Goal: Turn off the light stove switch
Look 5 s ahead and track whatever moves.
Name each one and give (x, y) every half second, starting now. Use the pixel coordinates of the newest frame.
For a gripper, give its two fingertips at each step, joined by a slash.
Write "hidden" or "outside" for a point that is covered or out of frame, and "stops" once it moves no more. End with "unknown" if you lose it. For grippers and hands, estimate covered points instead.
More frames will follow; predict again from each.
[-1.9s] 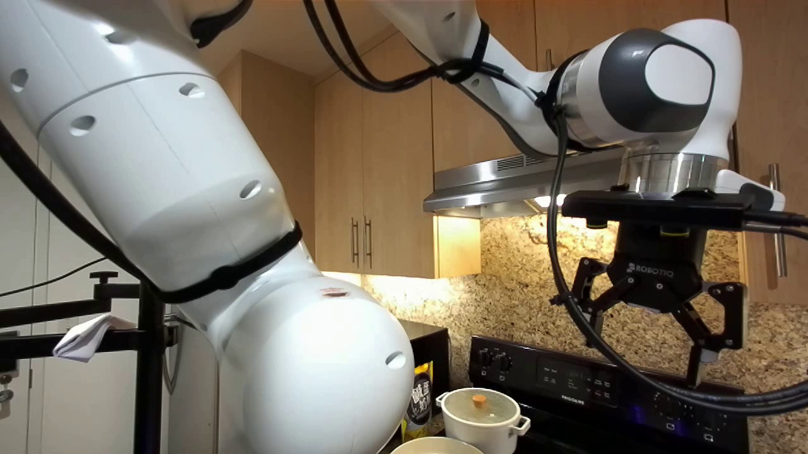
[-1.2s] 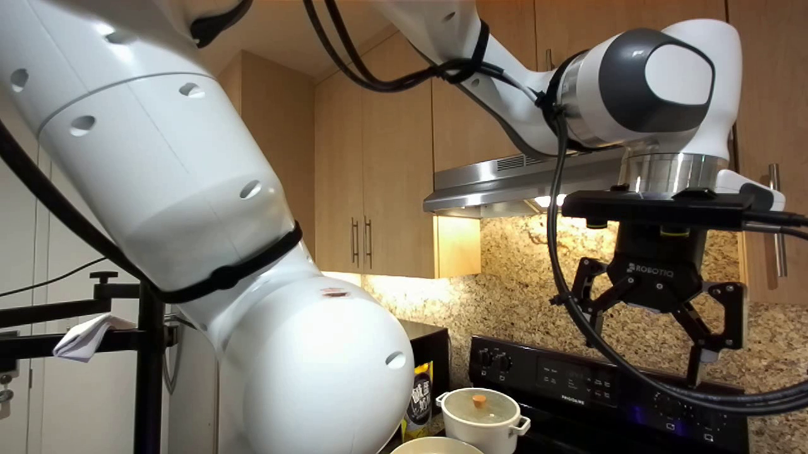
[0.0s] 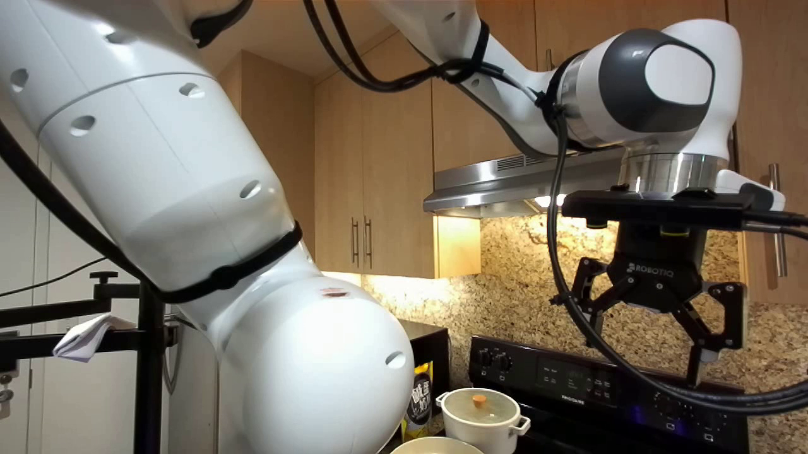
gripper: (689, 384)/(597, 349) (689, 384)/(597, 349) (700, 374)/(606, 342) (744, 335)/(641, 312) (743, 336)/(641, 313) (743, 336)/(641, 313) (743, 336)/(641, 313) (743, 336)/(641, 313) (742, 334)/(640, 311) (675, 260)/(596, 259) (657, 167)/(588, 182)

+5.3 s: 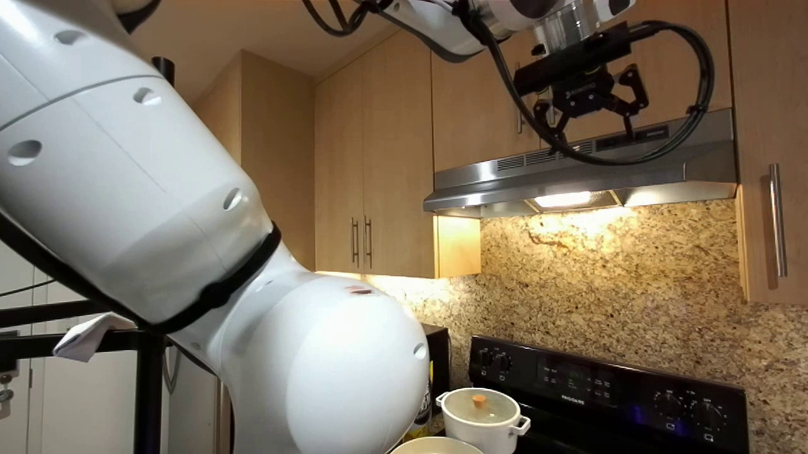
gripper: (628, 138)/(569, 154) (616, 133)/(561, 148) (604, 115)/(553, 132) (603, 103)/(557, 122) (640, 99)/(593, 119) (658, 117)/(611, 134) (666, 117)/(620, 135) (676, 121)/(630, 138) (683, 118)/(637, 135) stops

